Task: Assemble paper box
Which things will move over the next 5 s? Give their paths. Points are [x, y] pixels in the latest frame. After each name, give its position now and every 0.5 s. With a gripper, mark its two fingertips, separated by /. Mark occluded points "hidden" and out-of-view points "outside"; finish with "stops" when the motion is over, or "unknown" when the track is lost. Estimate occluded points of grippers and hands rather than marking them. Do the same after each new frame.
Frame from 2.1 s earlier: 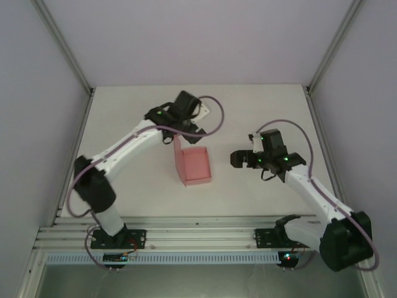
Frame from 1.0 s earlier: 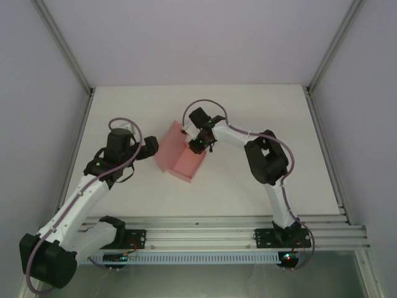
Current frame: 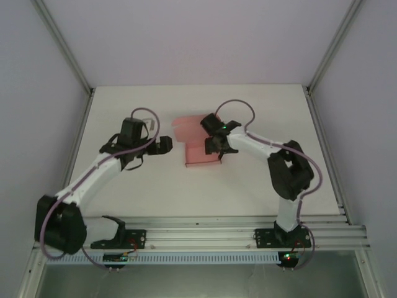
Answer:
pink paper box: [200, 141] [203, 139] [203, 139] [201, 140] [198, 139] [200, 139] [196, 138] [196, 137] [196, 142] [195, 149] [194, 153]
robot's left gripper: [149, 142]/[169, 141] [170, 126]/[185, 131] [178, 127]/[184, 131] [183, 130]/[183, 130] [181, 125]/[181, 125] [180, 129]/[182, 129] [179, 123]/[182, 123] [179, 125]/[182, 124] [180, 135]/[184, 134] [172, 144]/[188, 144] [157, 152]/[176, 150]
robot's right gripper: [211, 148]/[229, 146] [213, 128]/[230, 120] [213, 121]/[222, 111] [219, 121]/[219, 120] [217, 124]/[218, 124] [214, 126]/[214, 126] [213, 125]/[214, 125] [211, 126]/[211, 126] [211, 132]/[212, 132] [213, 141]/[213, 141] [211, 144]/[212, 144]

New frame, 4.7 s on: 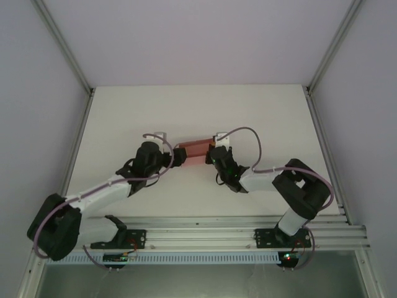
pink paper box: [195, 152] [194, 154] [192, 159] [192, 163] [193, 165] [195, 165] [196, 165] [196, 165] [195, 163] [198, 160] [204, 157]
robot's left gripper: [164, 147]/[183, 147] [152, 152]/[171, 147] [161, 153]/[176, 142] [169, 162]/[180, 153] [172, 163]/[181, 157] [175, 162]/[181, 158] [178, 159]/[181, 157] [178, 158]/[180, 157] [178, 158]/[179, 157] [164, 149]/[178, 143] [174, 148]/[192, 159]
robot's right gripper: [212, 143]/[212, 143] [211, 145]/[212, 145] [209, 149]/[210, 149] [206, 157]/[210, 156] [214, 169]/[224, 166] [224, 170]/[246, 169] [221, 161]/[240, 165] [205, 159]/[219, 164] [202, 156]/[207, 161] [207, 151]/[211, 156] [215, 149]/[219, 155]

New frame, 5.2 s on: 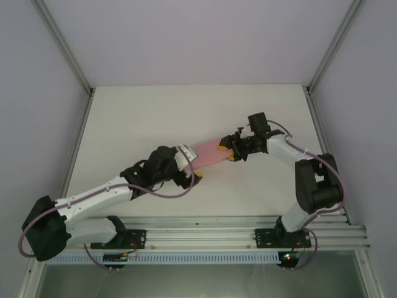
pink paper box: [207, 155] [210, 158] [210, 160] [207, 161] [201, 169] [199, 173] [199, 172] [199, 171] stops
robot's left gripper: [185, 152]/[200, 170] [191, 153]/[202, 174] [196, 158]/[200, 167] [193, 160]/[196, 169] [186, 170]/[188, 178] [186, 171]/[189, 179] [187, 170]/[189, 178] [186, 169]/[189, 177] [185, 165]/[190, 177] [177, 151]/[192, 169] [166, 157]/[177, 165]
robot's right gripper: [217, 147]/[222, 153] [218, 150]/[222, 158] [217, 151]/[223, 163] [237, 132]/[250, 144] [220, 150]/[233, 145] [212, 158]/[215, 154] stops

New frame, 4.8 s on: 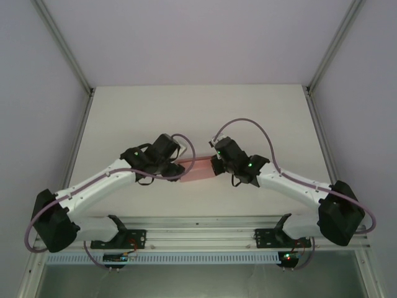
robot's left gripper: [166, 157]/[179, 167] [170, 156]/[178, 162] [175, 160]/[176, 161] [180, 160]/[180, 160] [181, 160]/[181, 160] [180, 159]/[180, 159] [183, 164]/[183, 164] [185, 164]/[185, 164] [185, 164]/[186, 164] [171, 171]/[186, 175] [176, 164]/[188, 163]
robot's right gripper: [214, 157]/[214, 156] [213, 157]/[214, 156] [213, 157]/[214, 157] [215, 158]/[215, 158] [215, 159]/[216, 159] [215, 159]/[216, 159] [217, 163]/[217, 163] [208, 164]/[225, 158] [217, 159]/[229, 159] [218, 162]/[224, 163] [217, 161]/[223, 162]

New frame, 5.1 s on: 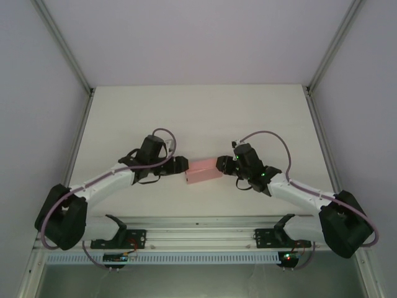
pink paper box: [203, 171] [205, 170] [206, 168] [207, 168] [207, 167] hidden [205, 146] stops
robot's left gripper: [178, 166]/[189, 164] [188, 164]/[188, 164] [182, 160]/[193, 161] [141, 144]/[163, 141] [126, 151]/[148, 146] [125, 151]/[147, 146] [122, 151]/[145, 146] [122, 152]/[145, 146] [119, 149]/[142, 143] [100, 155]/[122, 148] [106, 150]/[128, 145]
robot's right gripper: [217, 161]/[223, 162] [221, 160]/[223, 160] [219, 160]/[231, 163] [208, 157]/[223, 143] [203, 172]/[200, 150] [203, 169]/[201, 162] [202, 145]/[203, 137] [204, 156]/[204, 139] [215, 146]/[224, 124] [262, 146]/[284, 144] [262, 146]/[283, 147]

